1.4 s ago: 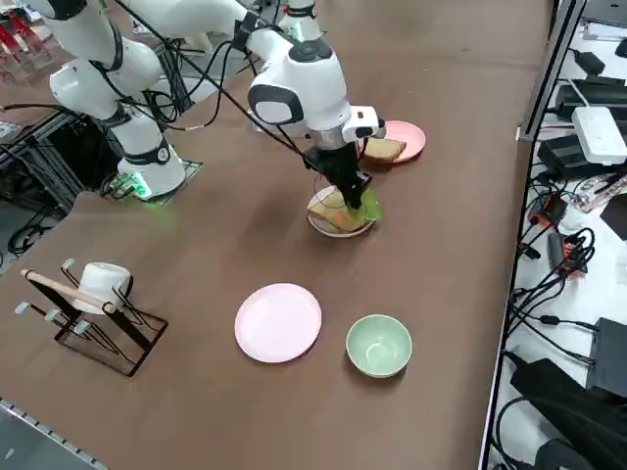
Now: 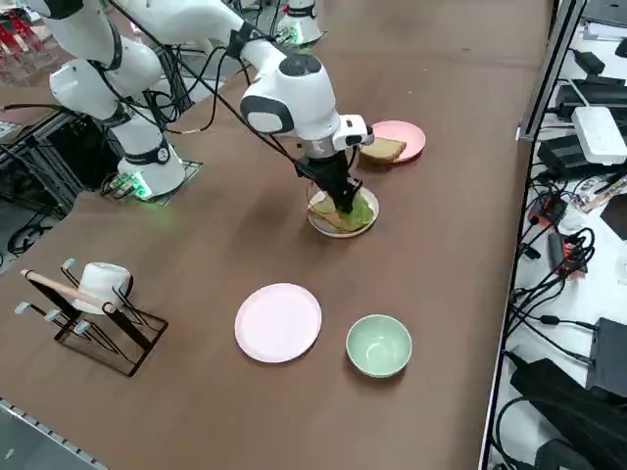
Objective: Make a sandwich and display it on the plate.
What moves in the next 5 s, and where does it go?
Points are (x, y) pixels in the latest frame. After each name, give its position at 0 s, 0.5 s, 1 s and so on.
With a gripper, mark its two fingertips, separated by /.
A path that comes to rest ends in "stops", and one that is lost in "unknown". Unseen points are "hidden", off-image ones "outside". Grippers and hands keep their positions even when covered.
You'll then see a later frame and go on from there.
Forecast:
gripper: (347, 211)/(343, 210) (351, 214)/(337, 208) (355, 213)/(325, 201) (375, 167)/(350, 149) (381, 147)/(371, 121) (382, 166)/(379, 136) (379, 167)/(383, 136) (378, 166)/(385, 137) (378, 169)/(385, 140) (378, 169)/(384, 143) (379, 165)/(383, 148)

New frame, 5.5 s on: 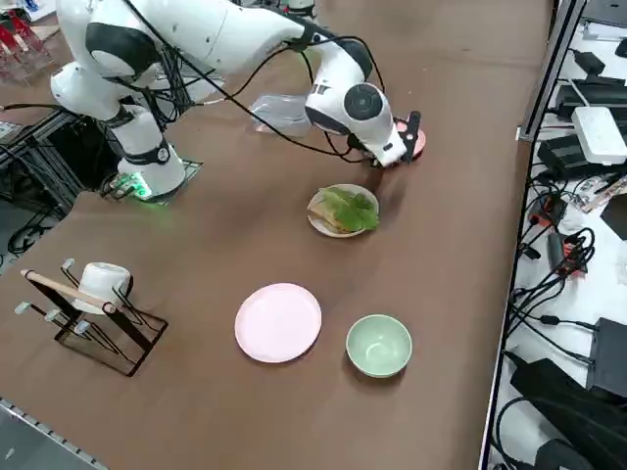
plain bread slice: hidden hidden (355, 125) (351, 137) (345, 161) (338, 184) (334, 197) (332, 200) stops
gripper: (386, 153)/(386, 151) (379, 136)/(380, 133) (367, 122)/(367, 120) (355, 150)/(354, 148) (355, 181)/(354, 179) (348, 180)/(347, 177) (344, 186)/(342, 184) (344, 188)/(342, 186) (344, 190)/(342, 187) (351, 198)/(339, 181) (359, 205)/(337, 175)

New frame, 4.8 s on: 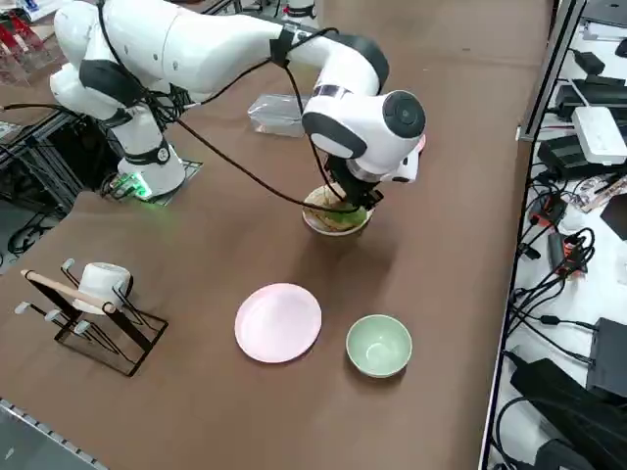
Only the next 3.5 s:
gripper: (356, 203)/(336, 176) (360, 205)/(338, 175) (361, 204)/(339, 174) (371, 189)/(356, 154) (371, 142)/(369, 105) (356, 96)/(368, 63) (328, 87)/(347, 58) (301, 75)/(324, 50)

